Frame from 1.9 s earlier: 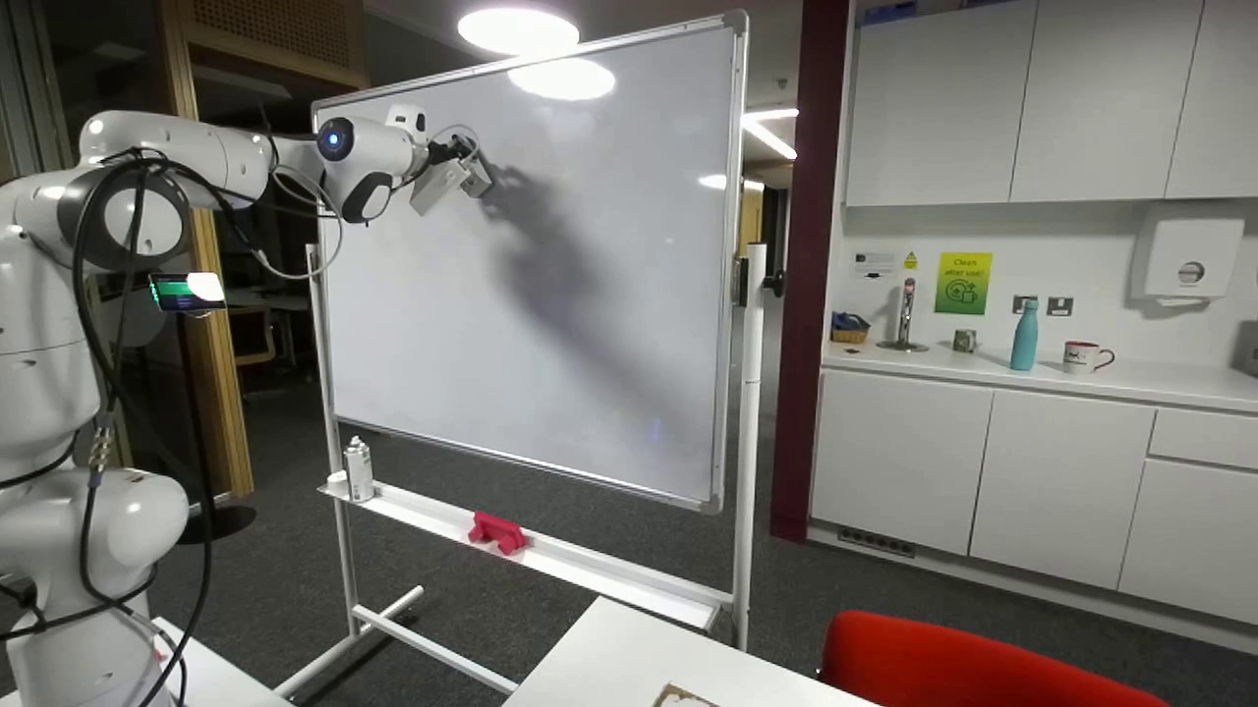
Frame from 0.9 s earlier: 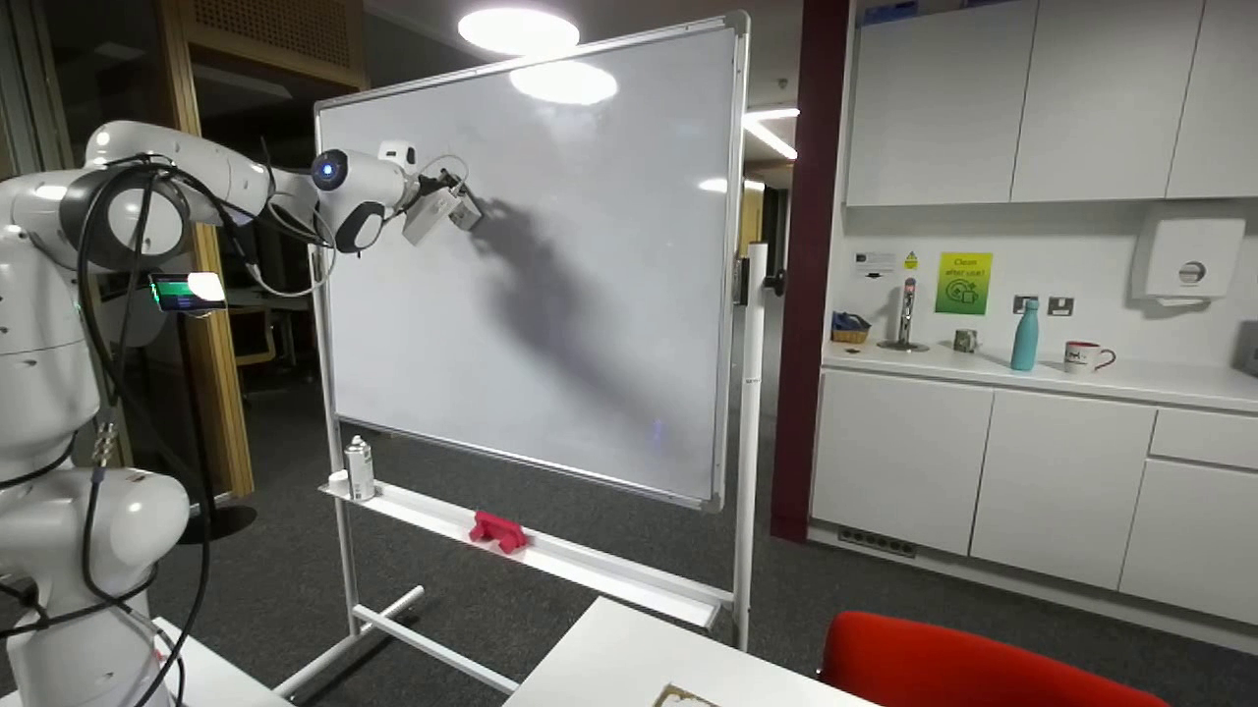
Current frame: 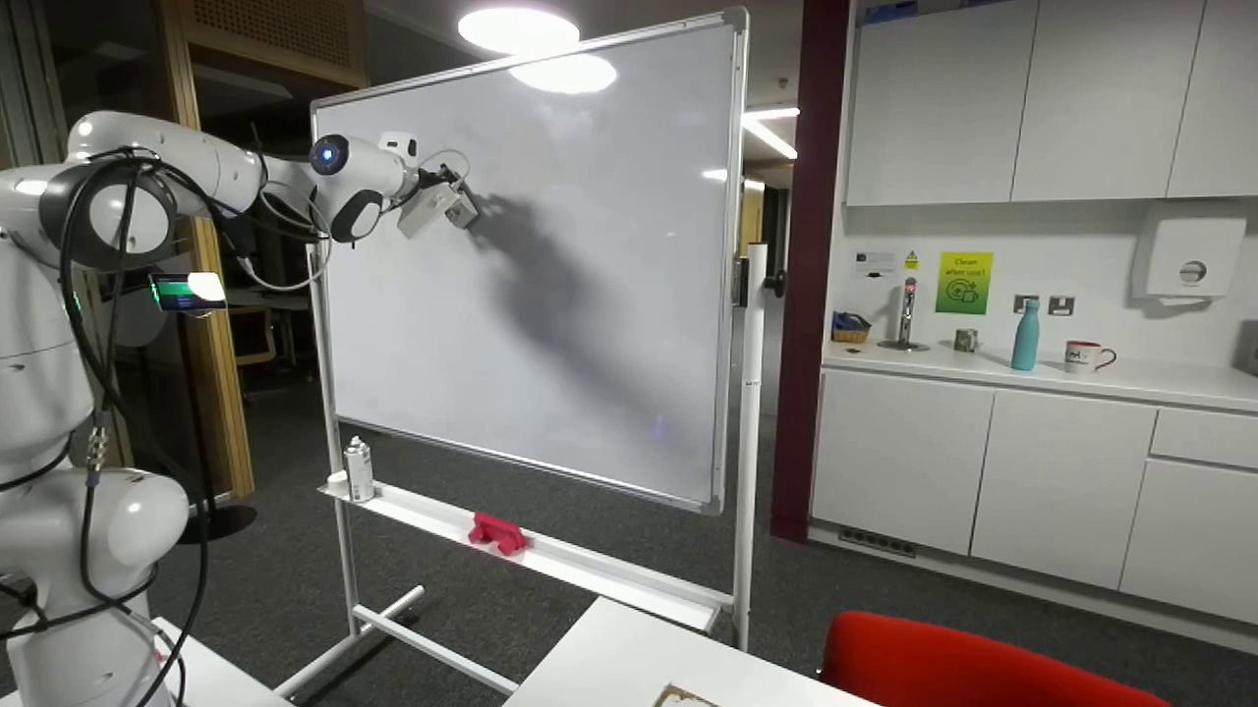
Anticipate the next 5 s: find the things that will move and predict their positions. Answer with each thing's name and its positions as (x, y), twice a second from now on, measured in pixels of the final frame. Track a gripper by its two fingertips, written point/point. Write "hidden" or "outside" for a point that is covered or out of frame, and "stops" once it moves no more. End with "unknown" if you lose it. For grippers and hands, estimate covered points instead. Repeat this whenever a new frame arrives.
grey whiteboard eraser: (456, 202) (454, 197) (459, 160) (468, 153) (468, 157) (448, 176) (429, 191) (418, 193) (414, 178) (414, 151) (418, 174)
gripper: (461, 191)/(445, 206) (460, 185)/(444, 201) (462, 141)/(447, 158) (470, 136)/(457, 154) (467, 139)/(456, 159) (445, 160)/(436, 181) (425, 178)/(417, 198) (416, 181)/(408, 202) (412, 161)/(402, 181) (411, 128)/(400, 148) (418, 157)/(407, 176)

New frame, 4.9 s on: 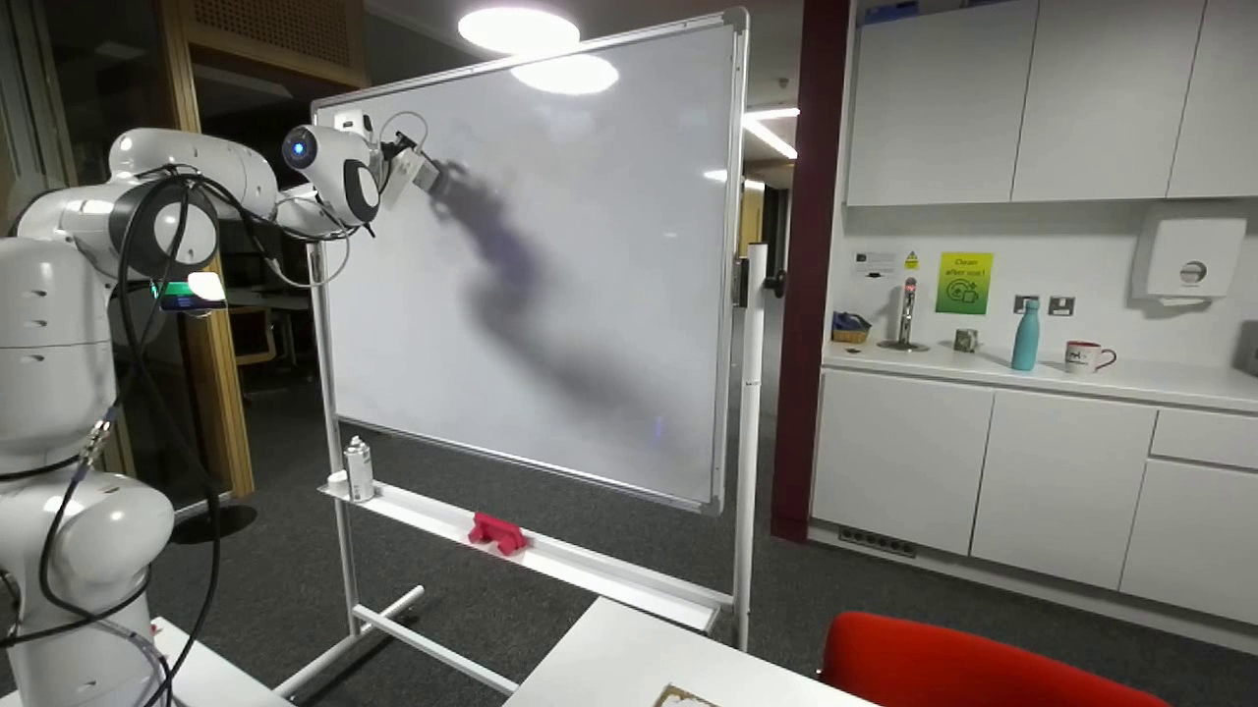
grey whiteboard eraser: (419, 169) (412, 198) (408, 204) (407, 204) (406, 204) (406, 197) (409, 180) (411, 167) (407, 167) (402, 172) (391, 189)
gripper: (418, 153)/(408, 172) (408, 186)/(400, 206) (405, 187)/(395, 207) (403, 186)/(391, 204) (403, 186)/(391, 204) (392, 185)/(381, 203) (400, 156)/(390, 176) (407, 150)/(399, 172) (401, 147)/(395, 169) (393, 155)/(388, 176) (380, 175)/(376, 196)

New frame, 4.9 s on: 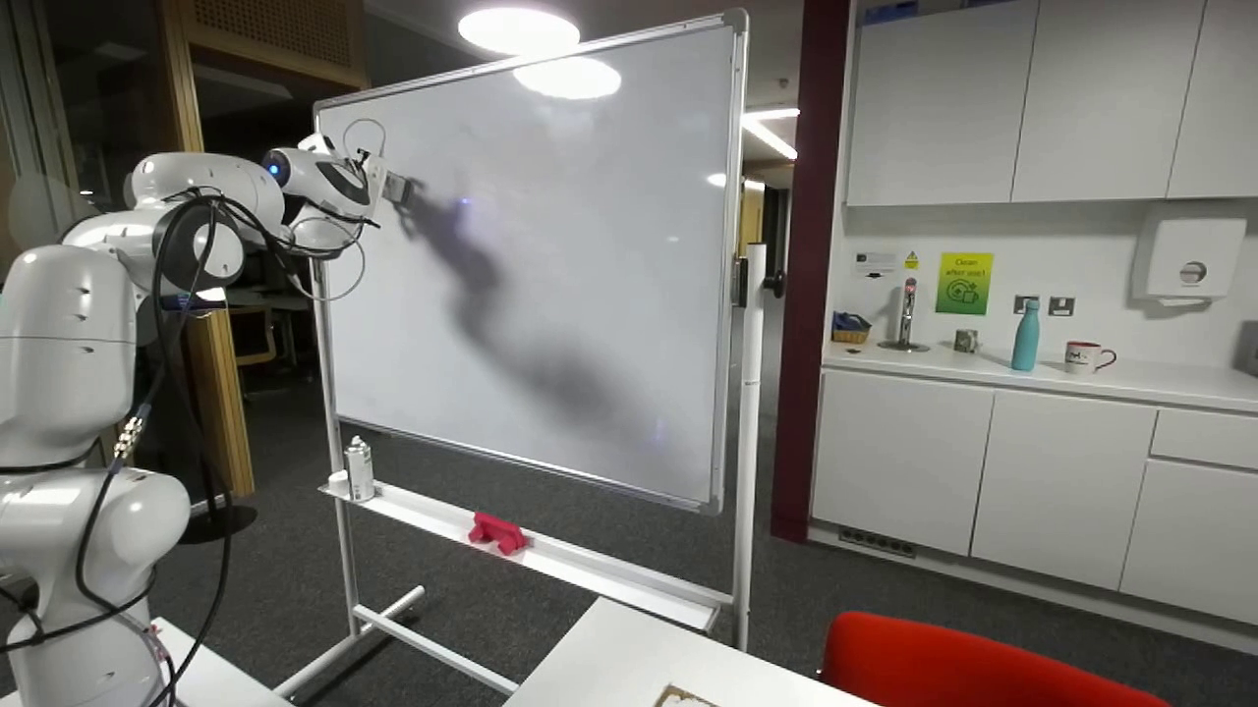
grey whiteboard eraser: (391, 189) (389, 190) (395, 176) (406, 148) (411, 139) (404, 151) (395, 175) (387, 200) stops
gripper: (383, 171)/(379, 191) (381, 174)/(376, 195) (386, 159)/(379, 180) (403, 127)/(396, 148) (406, 123)/(399, 143) (399, 135)/(393, 155) (389, 158)/(383, 178) (380, 185)/(372, 204) stops

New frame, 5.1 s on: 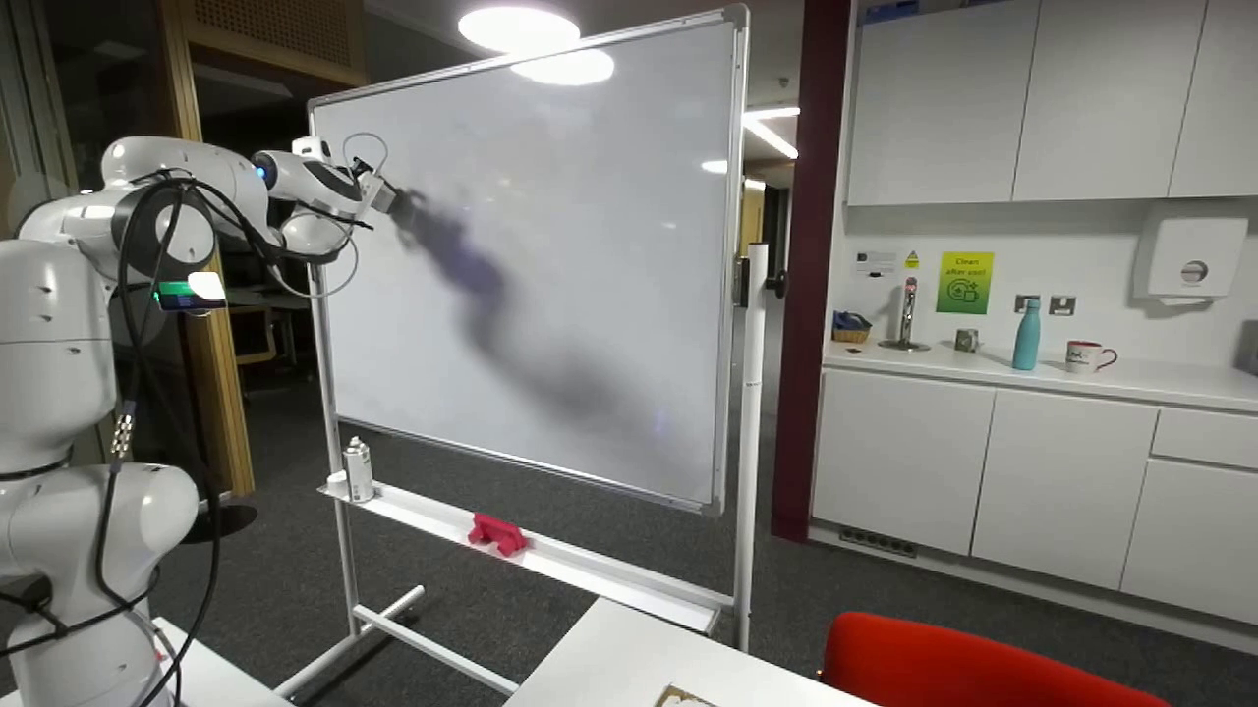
grey whiteboard eraser: (379, 194) (367, 197) (355, 202) (346, 213) (349, 223) (363, 225) (371, 232) (389, 258) (400, 294) (405, 324) (405, 326)
gripper: (374, 179)/(364, 197) (360, 183)/(348, 201) (359, 185)/(344, 201) (349, 206)/(330, 218) (359, 216)/(340, 219) (372, 221)/(354, 221) (374, 225)/(357, 224) (395, 257)/(381, 252) (402, 294)/(392, 285) (405, 327)/(398, 315) (405, 328)/(398, 316)

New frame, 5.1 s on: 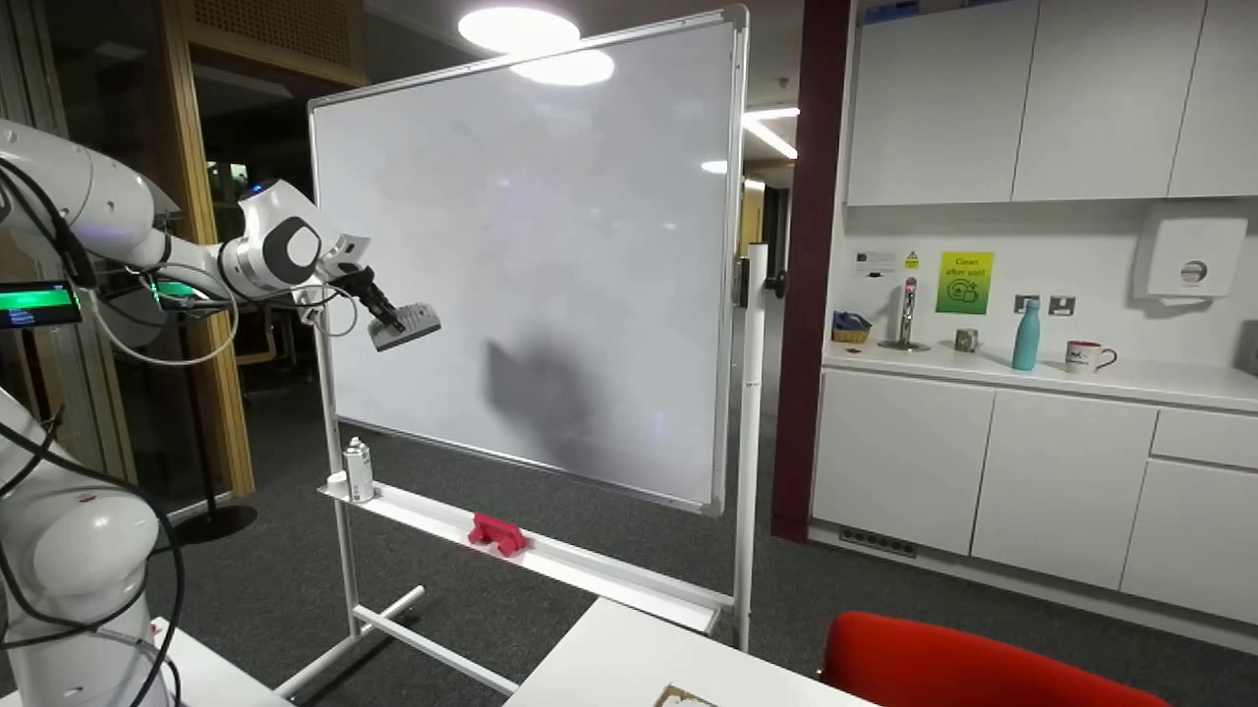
grey whiteboard eraser: (405, 326) (436, 365) (468, 405) (499, 434) (501, 440) (502, 447) (519, 501) (532, 536) (537, 549) (544, 566) (557, 592)
gripper: (405, 329)/(398, 316) (434, 356)/(426, 346) (471, 403)/(459, 396) (506, 432)/(489, 426) (507, 438)/(489, 432) (509, 443)/(490, 437) (530, 498)/(508, 492) (541, 544)/(518, 534) (548, 550)/(525, 540) (553, 558)/(528, 551) (561, 581)/(533, 576)

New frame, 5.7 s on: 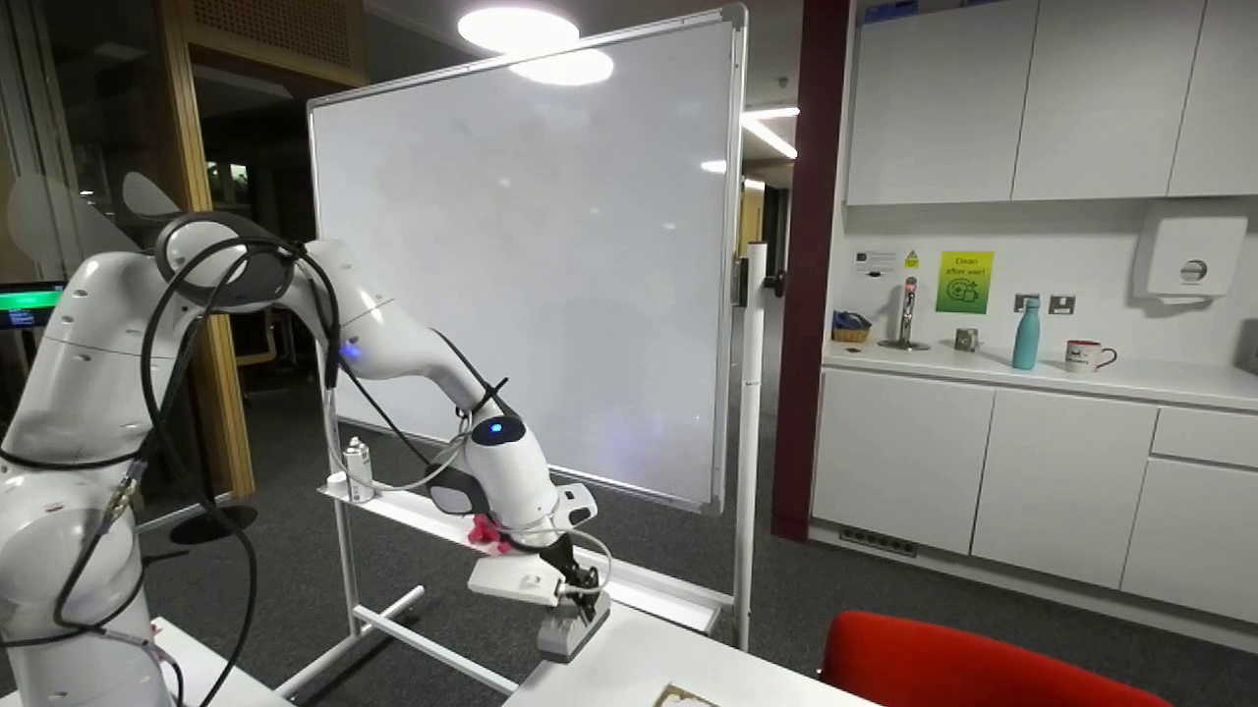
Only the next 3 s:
grey whiteboard eraser: (574, 626) (592, 659) (594, 646) stops
gripper: (588, 620)/(559, 616) (607, 652)/(577, 647) (609, 639)/(579, 633) (612, 639)/(565, 628) (612, 582)/(565, 574) (585, 543)/(538, 539) (580, 546)/(533, 541)

